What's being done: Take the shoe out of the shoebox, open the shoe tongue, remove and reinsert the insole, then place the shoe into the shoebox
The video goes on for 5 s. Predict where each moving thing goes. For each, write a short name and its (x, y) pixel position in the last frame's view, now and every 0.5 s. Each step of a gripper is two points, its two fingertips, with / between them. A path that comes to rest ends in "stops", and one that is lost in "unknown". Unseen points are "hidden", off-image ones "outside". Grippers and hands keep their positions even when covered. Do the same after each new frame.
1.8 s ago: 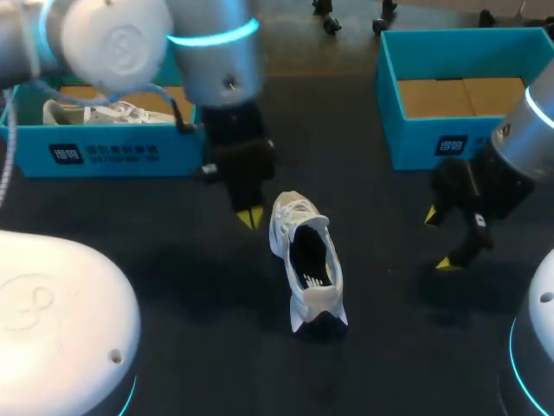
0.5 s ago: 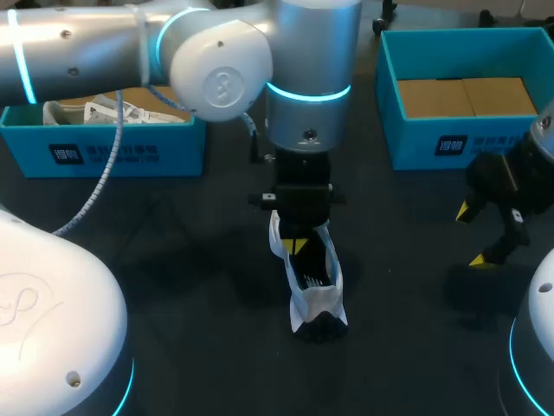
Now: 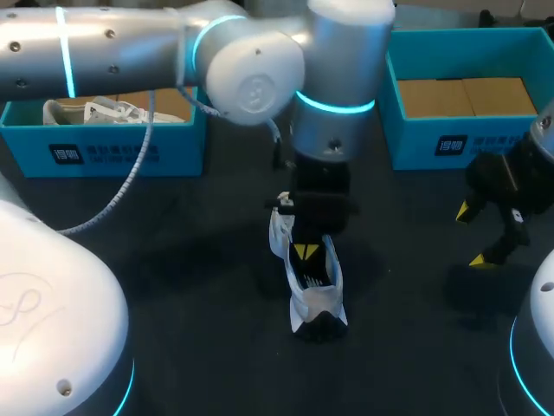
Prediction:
robot's left gripper: (303, 254)/(302, 254) (306, 268)/(306, 268) (303, 275)/(302, 275) (307, 284)/(306, 284) (292, 281)/(291, 281) (301, 283)/(300, 283) (303, 294)/(302, 294) (311, 288)/(311, 287) (312, 277)/(312, 277) (324, 271)/(299, 275) (333, 265)/(287, 272)

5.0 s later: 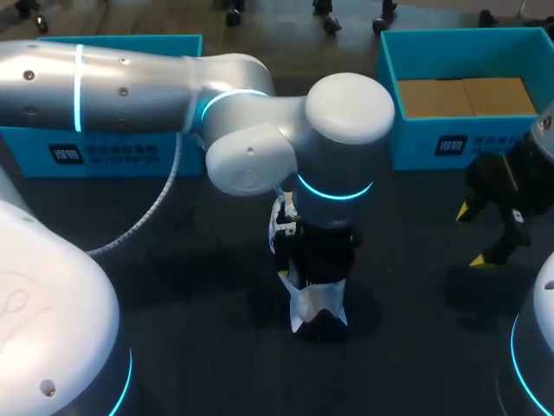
robot's left gripper: (333, 265)/(287, 272) (333, 260)/(286, 268) (330, 236)/(285, 248) (316, 201)/(288, 210) (306, 229)/(291, 232) (319, 251)/(303, 254) (318, 256)/(302, 260) (310, 228)/(273, 244) (315, 234)/(275, 260) (312, 243)/(295, 281) (316, 263)/(327, 304)

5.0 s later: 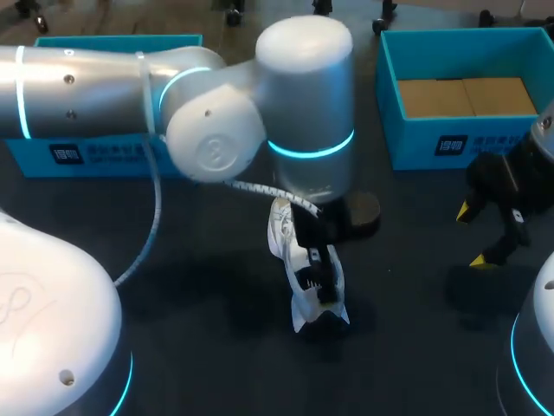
white sneaker with beige toe: (308, 265) (308, 265) (308, 265) (309, 259) (313, 230) (302, 160) (282, 121) (262, 91) (207, 45) (135, 19) (100, 13)
robot's left gripper: (316, 263)/(327, 304) (312, 278)/(334, 318) (317, 288)/(338, 329) (324, 307)/(333, 326) (326, 292)/(329, 300) (300, 212)/(301, 218) (263, 133)/(264, 139) (257, 118)/(258, 123) (196, 62)/(197, 66) (128, 38)/(129, 42) (81, 28)/(80, 32)

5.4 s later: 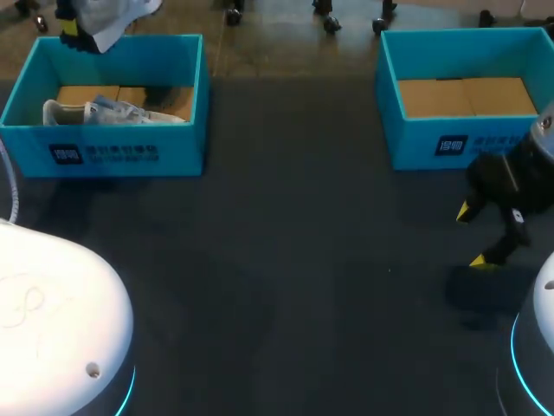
white sneaker with beige toe: (108, 11) (105, 12) (108, 16) (104, 29) (106, 36) (100, 59) (107, 58) (113, 57) (118, 59) (116, 72) (119, 76)
robot's left gripper: (76, 29)/(72, 33) (56, 29)/(50, 33) (41, 27)/(32, 29) (30, 25)/(21, 24) (34, 29)/(25, 27) (31, 50)/(22, 48) (40, 44)/(32, 43) (45, 44)/(37, 43) (54, 56)/(47, 55) (52, 69)/(45, 68) (57, 78)/(49, 77)

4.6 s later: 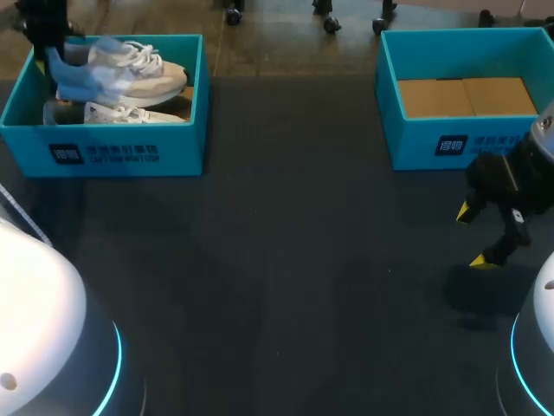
white sneaker with beige toe: (116, 75) (120, 76) (124, 79) (126, 83) stops
robot's left gripper: (53, 72)/(45, 71) (58, 77)/(51, 76) (63, 77)/(56, 76) (67, 82)/(60, 81) (69, 86)/(62, 85) (69, 87)/(62, 86) (77, 90)/(58, 88) (82, 64)/(43, 64) (70, 62)/(28, 60) (57, 83)/(13, 82) (57, 104)/(12, 105)

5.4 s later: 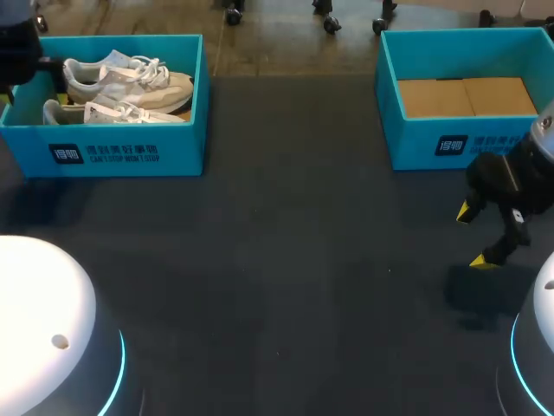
white sneaker with black logo: (113, 122) (113, 122) (113, 122) (113, 122) (113, 122) (113, 122) (114, 118) (105, 102) (94, 76) (85, 60) (87, 77)
robot's left gripper: (59, 102)/(14, 103) (57, 107)/(14, 105) (65, 112)/(24, 109) (75, 120)/(35, 117) (78, 129)/(39, 127) (71, 136)/(44, 135) (54, 133)/(46, 133) (42, 112)/(34, 111) (23, 79)/(14, 78) (2, 56)/outside outside

